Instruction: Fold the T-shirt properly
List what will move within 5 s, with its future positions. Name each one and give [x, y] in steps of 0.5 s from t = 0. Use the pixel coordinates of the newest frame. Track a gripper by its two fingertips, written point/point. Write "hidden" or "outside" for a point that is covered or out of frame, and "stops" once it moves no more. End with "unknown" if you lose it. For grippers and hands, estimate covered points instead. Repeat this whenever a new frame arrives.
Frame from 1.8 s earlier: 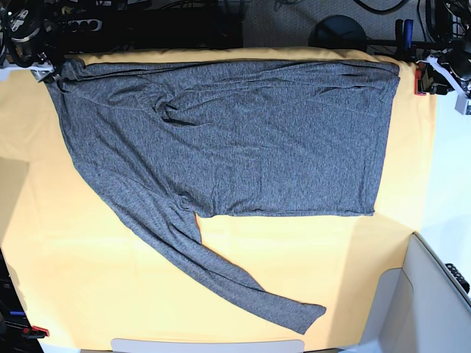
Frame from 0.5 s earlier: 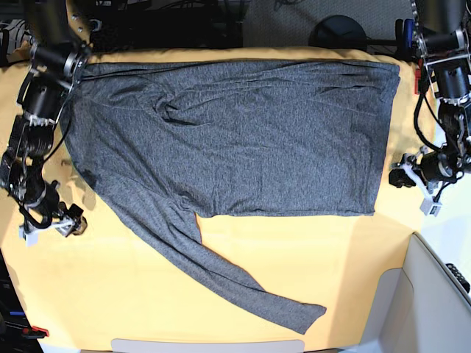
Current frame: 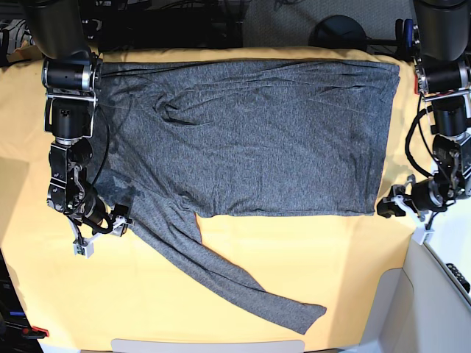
robot's left gripper: [390, 206]/[380, 206] [383, 196]/[373, 197] [371, 197]/[362, 198] [385, 195]/[374, 198] [381, 191]/[372, 195] [374, 192]/[365, 196] [365, 190]/[357, 193] [361, 191]/[360, 191] stops
robot's right gripper: [127, 223]/[107, 217] [128, 216]/[108, 210] [128, 214]/[108, 209] [128, 214]/[108, 209] [128, 213]/[108, 208] [129, 213]/[108, 208] [132, 214]/[112, 208] [129, 213]/[109, 208] [129, 204]/[106, 202] [120, 199]/[116, 199] [119, 195]/[118, 195]

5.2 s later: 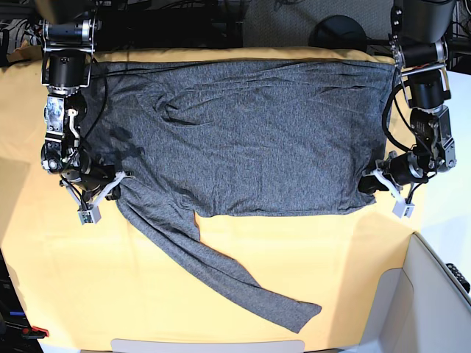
grey long-sleeved T-shirt: [226, 149] [222, 145] [221, 138] [216, 131] [209, 124] [208, 123] stops
robot's left gripper: [362, 186]/[361, 186] [382, 184]/[381, 184] [398, 181]/[397, 180] [411, 153]/[410, 153] [403, 122]/[402, 122] [387, 106]/[385, 105] [403, 128]/[391, 123] [411, 137]/[398, 133] stops
robot's right gripper: [119, 190]/[118, 190] [89, 187]/[88, 187] [86, 178]/[86, 178] [88, 157]/[87, 157] [86, 137]/[85, 137] [89, 131]/[85, 131] [64, 150]/[46, 150] [133, 215]/[116, 214] [152, 217]/[136, 217] [169, 216]/[152, 215] [159, 212]/[158, 212]

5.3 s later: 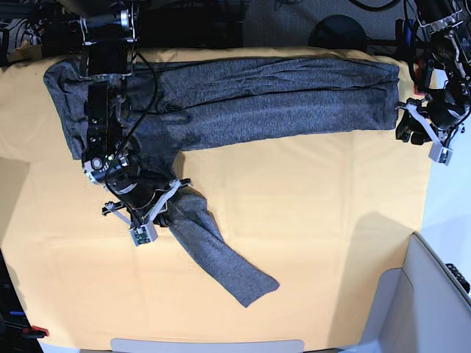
grey long-sleeved T-shirt: [206, 120] [208, 111] [208, 109] [208, 109] [208, 109] [208, 109] [208, 109] [208, 109] [208, 109] [208, 109] [212, 105]
robot's left gripper: [410, 137]/[398, 133] [406, 136]/[393, 131] [406, 136]/[393, 131] [401, 134]/[389, 130] [401, 134]/[388, 130] [400, 133]/[388, 129] [401, 133]/[388, 129] [401, 133]/[388, 129] [401, 133]/[388, 129] [401, 133]/[388, 129] [411, 135]/[399, 132]
robot's right gripper: [170, 214]/[169, 214] [211, 134]/[210, 135] [234, 95]/[233, 95] [232, 77]/[218, 92] [221, 190]/[193, 194] [211, 217]/[191, 209] [223, 220]/[204, 211] [229, 219]/[209, 209] [247, 217]/[226, 208] [236, 208]/[235, 207] [316, 174]/[315, 174]

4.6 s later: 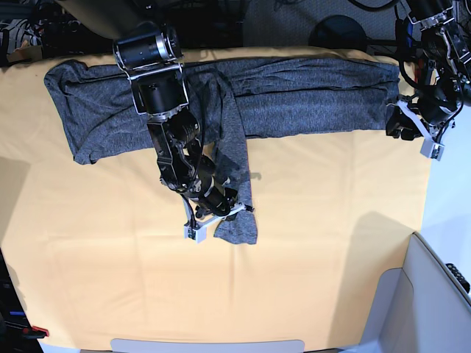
robot's left gripper: [401, 134]/[388, 130] [422, 136]/[409, 133] [435, 138]/[423, 137] [440, 136]/[428, 136] [441, 137]/[428, 136] [441, 137]/[428, 137] [441, 138]/[428, 137] [438, 114]/[424, 112] [402, 109]/[389, 105] [414, 102]/[401, 99] [414, 99]/[397, 97]
robot's right gripper: [237, 208]/[236, 207] [321, 165]/[320, 166] [352, 126]/[352, 127] [338, 109]/[337, 110] [348, 114]/[348, 115] [360, 83]/[359, 86] [366, 71]/[355, 110] [310, 212]/[268, 226] [188, 196]/[148, 190] [124, 174]/[89, 159] [109, 165]/[76, 147]

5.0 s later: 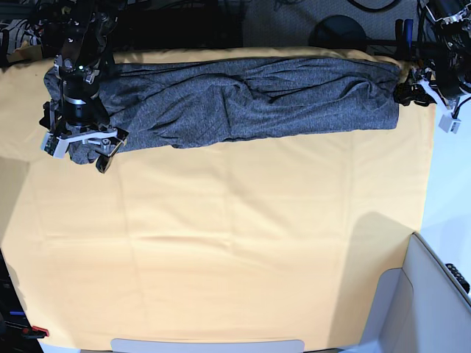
robot's left gripper: [414, 99]/[397, 97] [407, 103]/[394, 104] [406, 105]/[393, 105] [403, 106]/[388, 102] [395, 103]/[380, 98] [387, 101]/[373, 96] [380, 100]/[365, 95] [379, 100]/[365, 95] [370, 96]/[364, 94] [368, 95]/[367, 94] [361, 102]/[359, 101]
robot's right gripper: [109, 165]/[76, 147] [111, 161]/[79, 144] [115, 158]/[83, 140] [117, 156]/[85, 138] stops

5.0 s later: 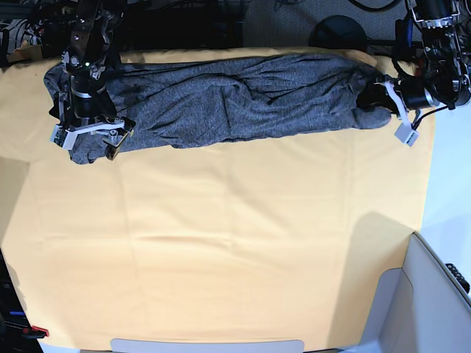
grey long-sleeved T-shirt: [208, 102] [188, 104] [171, 106] [170, 105] stops
robot's left gripper: [361, 102]/[359, 101] [311, 115]/[309, 113] [259, 121]/[258, 118] [245, 107]/[244, 105] [238, 109]/[237, 107] [213, 118]/[205, 108] [222, 150]/[216, 140] [264, 121]/[263, 120] [249, 113]/[249, 112] [253, 112]/[252, 111] [211, 82]/[210, 81]
robot's right gripper: [116, 152]/[85, 135] [80, 147]/[51, 126] [63, 134]/[37, 111] [64, 132]/[38, 109] [65, 129]/[39, 106] [72, 121]/[47, 98] [71, 124]/[46, 101] [72, 126]/[47, 103] [72, 126]/[47, 104] [72, 126]/[47, 103] [75, 121]/[51, 98]

